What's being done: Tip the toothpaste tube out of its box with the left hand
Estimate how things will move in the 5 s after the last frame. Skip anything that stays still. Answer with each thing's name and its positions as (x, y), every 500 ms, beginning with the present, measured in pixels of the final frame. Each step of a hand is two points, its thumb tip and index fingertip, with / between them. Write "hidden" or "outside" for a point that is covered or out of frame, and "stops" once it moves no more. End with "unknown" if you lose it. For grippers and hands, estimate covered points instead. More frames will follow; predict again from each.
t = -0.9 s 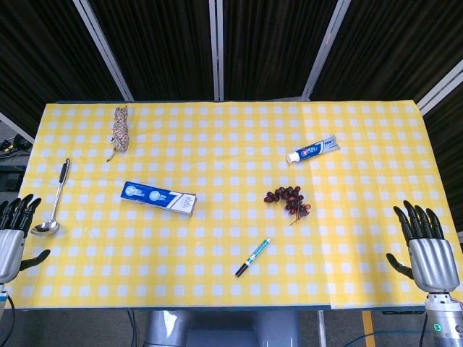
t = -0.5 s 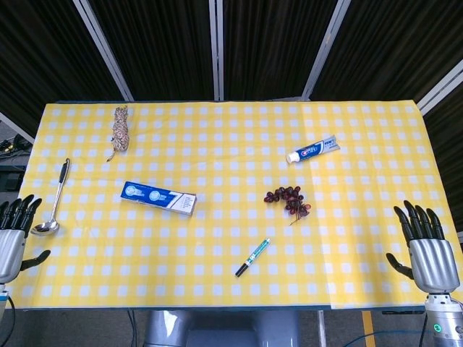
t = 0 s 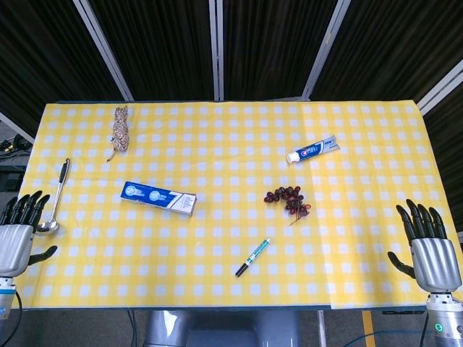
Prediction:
blue and white toothpaste box: (158, 198) (158, 198) (158, 198) (159, 198) (158, 195) (151, 183) (134, 165) (125, 148) (122, 144) (134, 169) (160, 197)
blue and white toothpaste tube: hidden hidden hidden hidden hidden hidden hidden (161, 164) (203, 170) stops
left robot hand: (56, 247)/(48, 196) (85, 218)/(90, 168) (116, 211)/(127, 169) (137, 206)/(149, 173) (141, 202)/(149, 176) (133, 191)/(140, 165) (111, 172)/(125, 144) (105, 157)/(126, 130) (104, 154)/(126, 128) (113, 176)/(131, 142) (135, 202)/(153, 157)
right robot hand: (389, 253)/(398, 206) (388, 252)/(396, 205) (392, 249)/(404, 202) (395, 248)/(408, 201) (395, 248)/(408, 201) (394, 249)/(407, 201) (394, 251)/(409, 202) (396, 251)/(412, 202) (395, 252)/(412, 203) (396, 252)/(412, 203) (399, 251)/(415, 202)

